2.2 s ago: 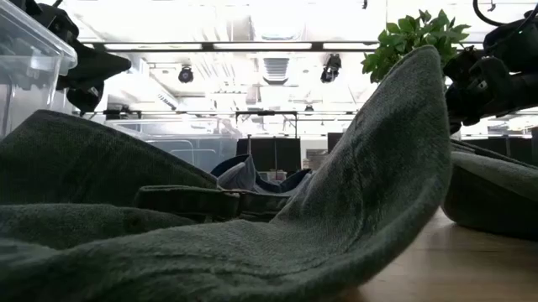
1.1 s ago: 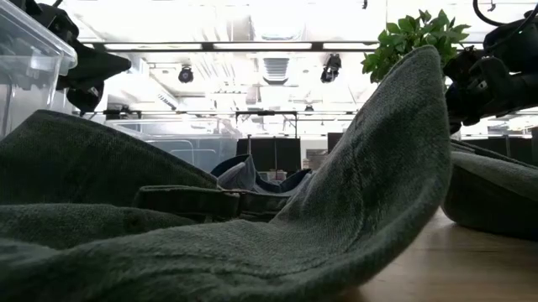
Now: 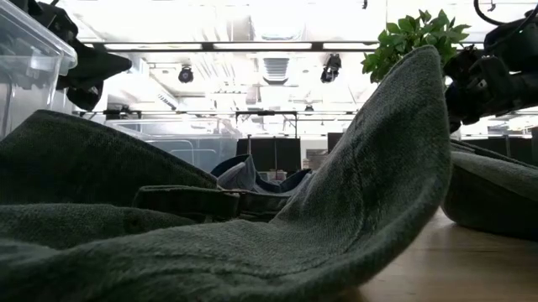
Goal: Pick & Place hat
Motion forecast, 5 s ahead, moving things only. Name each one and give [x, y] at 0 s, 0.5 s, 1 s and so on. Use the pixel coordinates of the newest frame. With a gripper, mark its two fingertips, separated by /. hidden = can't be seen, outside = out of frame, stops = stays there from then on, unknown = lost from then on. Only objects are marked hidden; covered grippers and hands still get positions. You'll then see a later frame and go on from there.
blue denim cap: hidden hidden hidden hidden hidden hidden hidden [314, 118] [263, 90] [212, 62] [192, 56]
robot's left gripper: [129, 66]/[129, 66] [131, 58]/[131, 58] [130, 38]/[130, 38] [130, 37]/[130, 37] [130, 39]/[130, 39] [130, 40]/[130, 40] [130, 40]/[130, 40] [131, 43]/[131, 43] [132, 65]/[132, 56] [136, 68]/[138, 51] [143, 58]/[147, 41]
robot's right gripper: [406, 116]/[406, 116] [398, 98]/[398, 98] [398, 100]/[398, 100] [409, 139]/[419, 154] [414, 163]/[430, 177] [406, 185]/[417, 194] [382, 163]/[383, 163] [358, 96]/[358, 97] [302, 63]/[303, 64] [244, 59]/[244, 60] [221, 60]/[221, 60]

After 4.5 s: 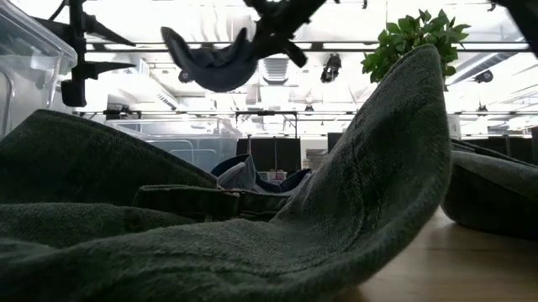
blue denim cap: [212, 62] [192, 56] [175, 50] [166, 46] [151, 60] [138, 67] [151, 77] [166, 90] [170, 100] [172, 108] [176, 117]
robot's left gripper: [136, 68]/[138, 51] [143, 58]/[147, 41] [148, 66]/[153, 50] [150, 60]/[151, 57] [143, 63]/[143, 62] [130, 71]/[130, 70] [156, 82]/[156, 81] [167, 94]/[167, 93] [171, 104]/[174, 94] [170, 104]/[173, 87] [177, 100]/[180, 84]
robot's right gripper: [244, 59]/[244, 60] [221, 60]/[221, 60] [207, 42]/[207, 42] [204, 36]/[204, 36] [211, 22]/[216, 29] outside/[226, 11] outside/[226, 11] outside/[228, 11] outside/[228, 11] outside/[228, 12] [225, 13]/[233, 25]

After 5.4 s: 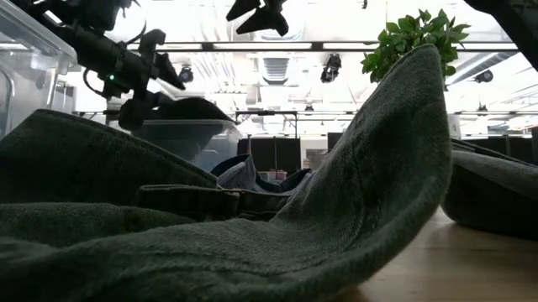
blue denim cap: [182, 128] [188, 149] [189, 152] [189, 152] [189, 152] [189, 152] [189, 152] [189, 152] [182, 151] [177, 151] [177, 151]
blue denim cap: [279, 183] [279, 183] [279, 183] [279, 183] [279, 183] [279, 183] [276, 182] [272, 181] [273, 150] [285, 83] [245, 63]
robot's left gripper: [181, 104]/[183, 88] [189, 78]/[193, 60] [195, 71]/[200, 52] [195, 60]/[199, 40] [191, 54]/[195, 34] [191, 54]/[195, 34] [191, 54]/[195, 34] [191, 55]/[195, 35] [191, 56]/[195, 36] [190, 57]/[196, 38] [195, 64]/[201, 45]
robot's right gripper: [228, 19]/[236, 31] [228, 19]/[237, 31] [261, 46]/[267, 58] [282, 56]/[287, 70] [322, 123]/[331, 134] [315, 161]/[326, 170] [306, 179]/[317, 186] [295, 177]/[296, 178] [310, 142]/[310, 142] [322, 82]/[322, 82] [280, 47]/[281, 48]

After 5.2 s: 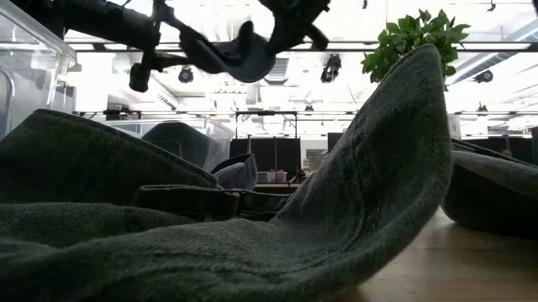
blue denim cap: [230, 55] [221, 49] [212, 42] [185, 39] [154, 86] [149, 97] [145, 108] [140, 119] [144, 126] [147, 133] [147, 133]
robot's left gripper: [195, 60]/[200, 40] [193, 58]/[197, 41] [194, 50]/[194, 49] [177, 49]/[177, 49] [146, 92]/[147, 92] [151, 98]/[152, 97] [156, 102]/[156, 101] [154, 108]/[160, 97] [173, 83]/[175, 69] [182, 59]/[183, 44] [192, 39]/[193, 21]
robot's right gripper: [267, 53]/[267, 53] [251, 46]/[252, 46] [249, 35]/[250, 35] [264, 15]/[275, 18] [268, 18]/[280, 19] [268, 21]/[281, 22] [267, 26]/[280, 28] [266, 27]/[278, 29] [265, 28]/[278, 30] [272, 40]/[283, 45] [289, 63]/[296, 77]

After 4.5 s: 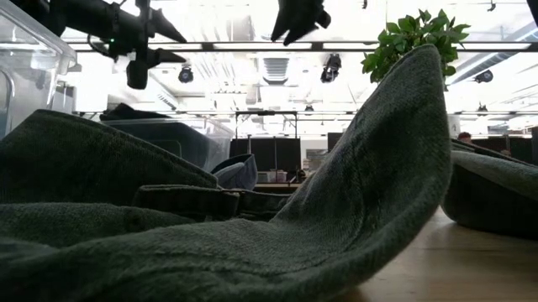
blue denim cap: [206, 182] [206, 182] [206, 182] [206, 182] [206, 182] [206, 182] [206, 182] [183, 159] [236, 120] [280, 55] [271, 23]
robot's left gripper: [182, 59]/[183, 44] [192, 39]/[193, 21] [196, 7]/outside [196, 7]/outside [196, 8]/outside [195, 8]/outside [195, 8]/outside [195, 8]/outside [195, 9]/outside [197, 13]/outside [211, 29]/[214, 10]
robot's right gripper: [272, 40]/[283, 45] [289, 63]/[296, 77] [280, 98]/[290, 122] [253, 121]/[270, 147] [223, 131]/[243, 159] [220, 145]/[240, 169] [222, 168]/[240, 187] [225, 175]/[226, 176] [286, 117]/[287, 118] [315, 60]/[315, 60] [303, 33]/[303, 33]

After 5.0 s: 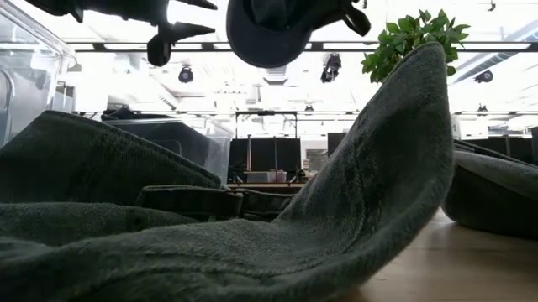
blue denim cap: [271, 23] [250, 23] [242, 32] [211, 53] [179, 74] [166, 87] [165, 96] [164, 104] stops
robot's left gripper: [211, 29]/[214, 10] [212, 37]/[216, 19] [211, 36]/[211, 35] [189, 30]/[189, 29] [153, 70]/[153, 69] [161, 89]/[162, 88] [160, 95]/[167, 86] [168, 81]/[174, 69] [177, 37]/[182, 22] [185, 24]/[191, 8] [196, 19]/[201, 2]
robot's right gripper: [303, 33]/[303, 33] [286, 28]/[286, 29] [275, 24]/[275, 24] [279, 25]/[288, 32] [279, 26]/[290, 33] [280, 27]/[291, 33] [281, 27]/[291, 33] [281, 27]/[290, 33] [282, 29]/[291, 35] [318, 56]/[320, 72] [345, 78]/[343, 106]

